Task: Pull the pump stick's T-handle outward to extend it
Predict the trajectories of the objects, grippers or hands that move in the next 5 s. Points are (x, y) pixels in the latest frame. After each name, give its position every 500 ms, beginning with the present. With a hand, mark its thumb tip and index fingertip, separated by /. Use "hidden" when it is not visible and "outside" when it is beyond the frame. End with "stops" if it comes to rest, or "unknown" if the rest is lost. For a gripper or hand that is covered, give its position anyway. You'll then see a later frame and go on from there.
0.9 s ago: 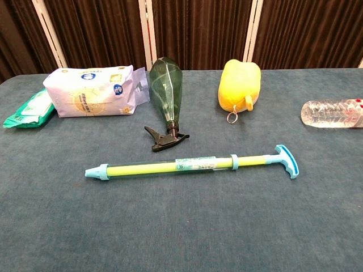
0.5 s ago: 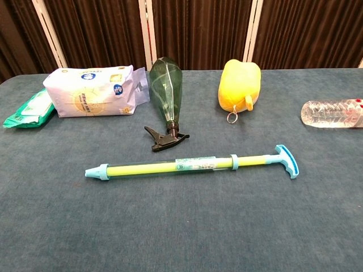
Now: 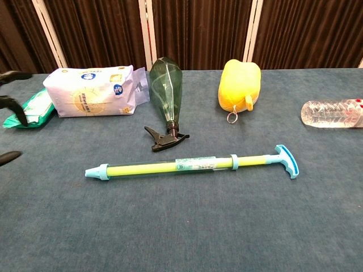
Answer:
blue and yellow-green pump stick: (192, 165) (192, 165) (192, 165) (193, 162) (192, 155) (187, 151) (197, 154) (202, 158) (208, 161) (211, 164) (213, 163)
left robot hand: (22, 153)/(26, 125) (99, 168)/(99, 139) (130, 176)/(127, 152) (135, 172)/(128, 155) (137, 169)/(130, 154) (132, 171)/(126, 156) (141, 175)/(135, 160) (145, 178)/(140, 162) (150, 180)/(145, 164) (152, 183)/(147, 166) (152, 183)/(147, 167)
right robot hand: outside outside outside outside outside outside (348, 181)/(331, 143) (307, 151)/(294, 115) (276, 164)/(264, 130) (264, 169)/(255, 145) (275, 160)/(275, 146)

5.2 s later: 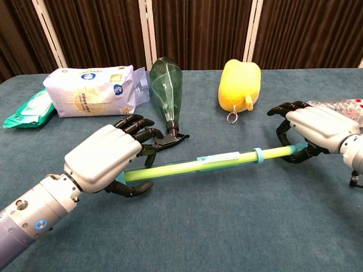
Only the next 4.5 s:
blue and yellow-green pump stick: (214, 162) (218, 154) (220, 141) (225, 133) (227, 128) (228, 127) (227, 125) (225, 120) (220, 132) (218, 154)
left robot hand: (153, 183)/(147, 167) (153, 174)/(148, 157) (146, 166)/(141, 148) (137, 162)/(132, 145) (122, 164)/(116, 145) (116, 165)/(111, 146) (108, 166)/(103, 146) (101, 162)/(97, 142) (107, 165)/(116, 116) (102, 165)/(122, 87)
right robot hand: (281, 156)/(286, 146) (289, 148)/(304, 137) (309, 132)/(323, 120) (330, 119)/(345, 108) (344, 110)/(360, 99) (348, 107)/(362, 97) (352, 101)/(362, 91) (355, 98)/(362, 88) (357, 107)/(355, 78) outside

